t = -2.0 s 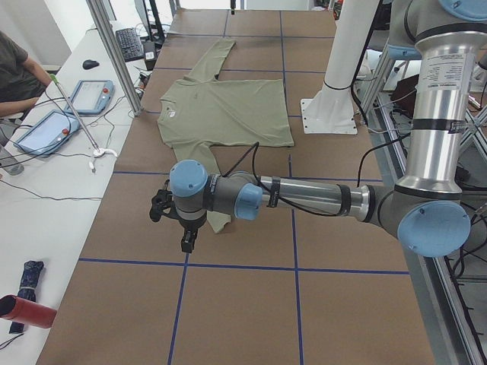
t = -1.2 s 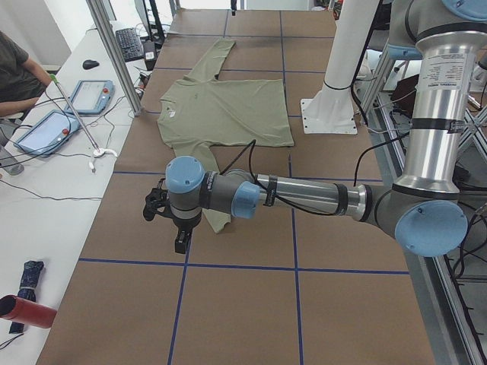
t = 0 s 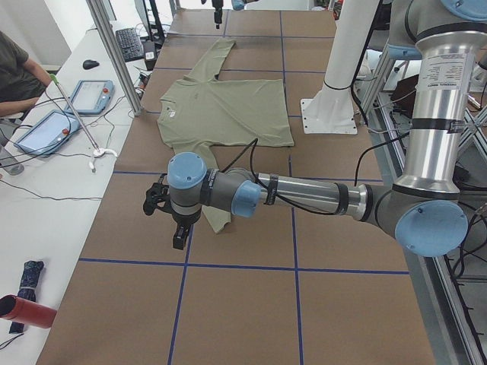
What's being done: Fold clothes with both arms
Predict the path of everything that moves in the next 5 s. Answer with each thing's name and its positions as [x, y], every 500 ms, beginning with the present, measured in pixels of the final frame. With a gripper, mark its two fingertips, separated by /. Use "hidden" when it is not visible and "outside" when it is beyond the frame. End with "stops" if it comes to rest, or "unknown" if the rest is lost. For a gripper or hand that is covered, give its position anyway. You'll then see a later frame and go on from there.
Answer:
robot's right gripper: [219, 30]/[221, 25] [217, 38]/[221, 33] [220, 40]/[223, 35] [221, 42]/[225, 37] [222, 43]/[225, 39] [223, 41]/[223, 41] [219, 38]/[219, 38] [213, 51]/[213, 51] [206, 82]/[207, 82] [204, 111]/[204, 111] [204, 119]/[204, 119]

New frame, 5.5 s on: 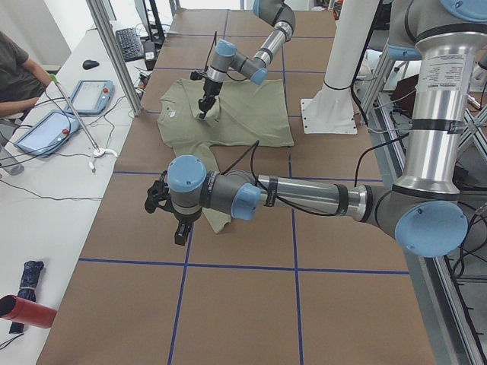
robot's left gripper: [184, 239]/[193, 213] [187, 239]/[196, 213] [194, 243]/[200, 219] [210, 243]/[212, 221] [219, 238]/[220, 218] [220, 236]/[221, 218] [220, 232]/[221, 220] [221, 224]/[221, 224] [216, 183]/[216, 182] [209, 112]/[209, 112] [202, 65]/[202, 65]
robot's right gripper: [202, 119]/[202, 119] [199, 122]/[203, 121] [192, 113]/[202, 111] [196, 98]/[204, 97] [198, 96]/[206, 95] [202, 86]/[209, 84] [203, 82]/[210, 81] [204, 81]/[210, 80] [204, 73]/[211, 72] [210, 51]/[215, 49] [217, 36]/[221, 34]

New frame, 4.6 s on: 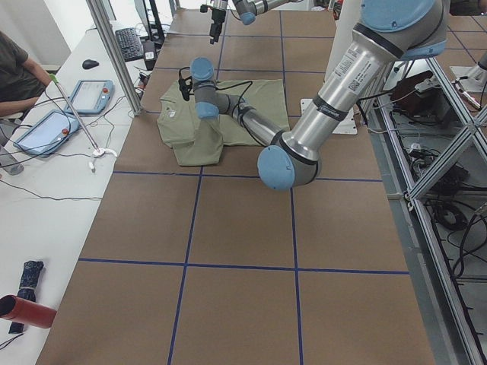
robot's left gripper: [208, 97]/[208, 97] [205, 63]/[205, 63] [212, 68]/[212, 68] [214, 66]/[213, 62] [223, 68]/[218, 56] [235, 82]/[232, 71] [244, 99]/[241, 87] [245, 106]/[242, 94] stops
robot's right gripper: [212, 46]/[217, 44] [219, 35]/[222, 32] [221, 33]/[224, 31] [223, 33]/[225, 30] [225, 39]/[228, 37] [236, 60]/[241, 57] [261, 74]/[267, 70] [273, 80]/[280, 76] [275, 82]/[282, 78] [279, 84]/[285, 79] [280, 84]/[285, 80]

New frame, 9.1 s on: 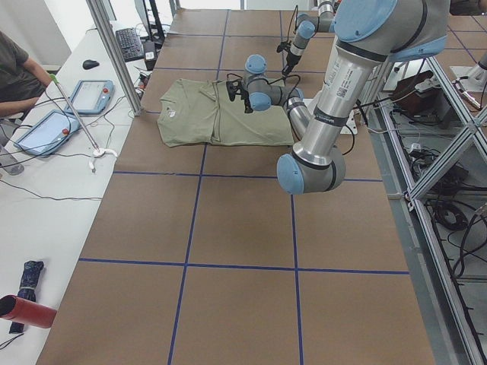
robot's left gripper: [246, 112]/[243, 100] [246, 113]/[243, 100] [247, 113]/[243, 100] [258, 122]/[254, 110] [278, 134]/[273, 122] [291, 143]/[286, 133] [294, 147]/[289, 137] [291, 141]/[291, 139] [296, 134]/[295, 134] [294, 117]/[294, 117] [256, 111]/[256, 110]
robot's right gripper: [284, 80]/[284, 80] [282, 79]/[282, 79] [280, 78]/[280, 78] [288, 78]/[288, 78] [292, 76]/[292, 76] [292, 75]/[292, 75] [291, 75]/[291, 75] [290, 75]/[290, 75] [292, 74]/[292, 74] [291, 67]/[291, 67] [272, 66]/[272, 66]

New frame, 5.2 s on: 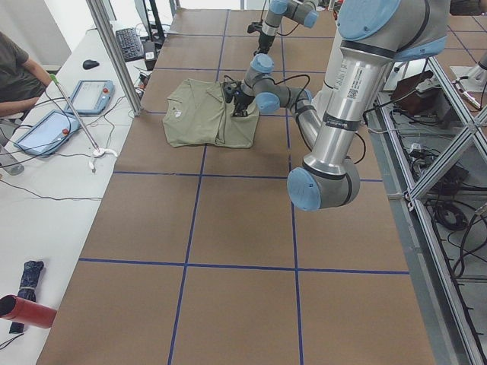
olive green long-sleeve shirt: [214, 112] [209, 112] [203, 112] stops
robot's left gripper: [236, 115]/[235, 115] [200, 125]/[200, 124] [182, 132]/[182, 131] [176, 136]/[176, 135] [175, 137]/[175, 137] [177, 138]/[177, 137] [178, 138]/[178, 137] [179, 142]/[178, 134] stops
robot's right gripper: [258, 67]/[258, 67] [224, 63]/[224, 63] [201, 68]/[201, 68] [193, 71]/[193, 71] [189, 72]/[189, 72] [189, 72]/[189, 72] [189, 73]/[189, 72] [194, 72]/[198, 69] [218, 71]/[224, 68] [230, 80]/[236, 77] [234, 84]/[240, 81]

